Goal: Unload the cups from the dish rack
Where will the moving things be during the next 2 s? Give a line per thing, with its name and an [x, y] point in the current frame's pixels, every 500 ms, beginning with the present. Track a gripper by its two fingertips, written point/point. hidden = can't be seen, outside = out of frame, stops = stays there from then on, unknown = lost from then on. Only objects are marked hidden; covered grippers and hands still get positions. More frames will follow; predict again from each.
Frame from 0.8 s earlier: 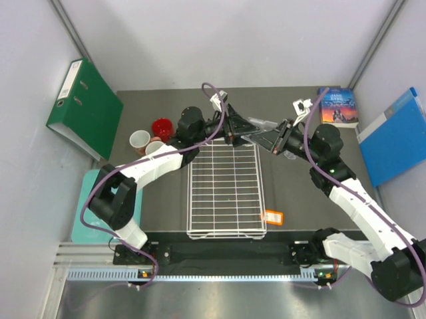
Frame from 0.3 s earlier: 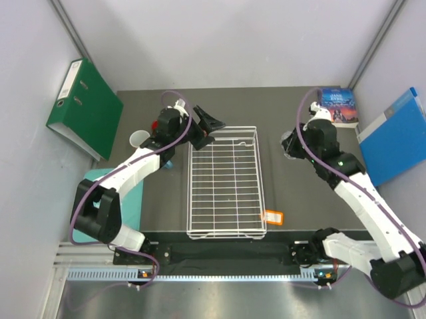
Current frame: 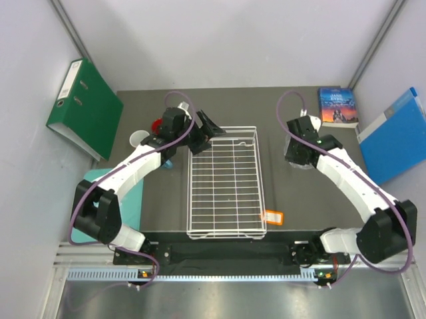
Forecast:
robot's left gripper: [211, 145]/[224, 132] [204, 149]/[220, 138] [202, 150]/[218, 139] [201, 147]/[218, 136] [189, 143]/[211, 136]
robot's right gripper: [290, 158]/[293, 159] [289, 168]/[292, 168] [286, 162]/[289, 163] [285, 156]/[293, 159] [287, 123]/[311, 130]

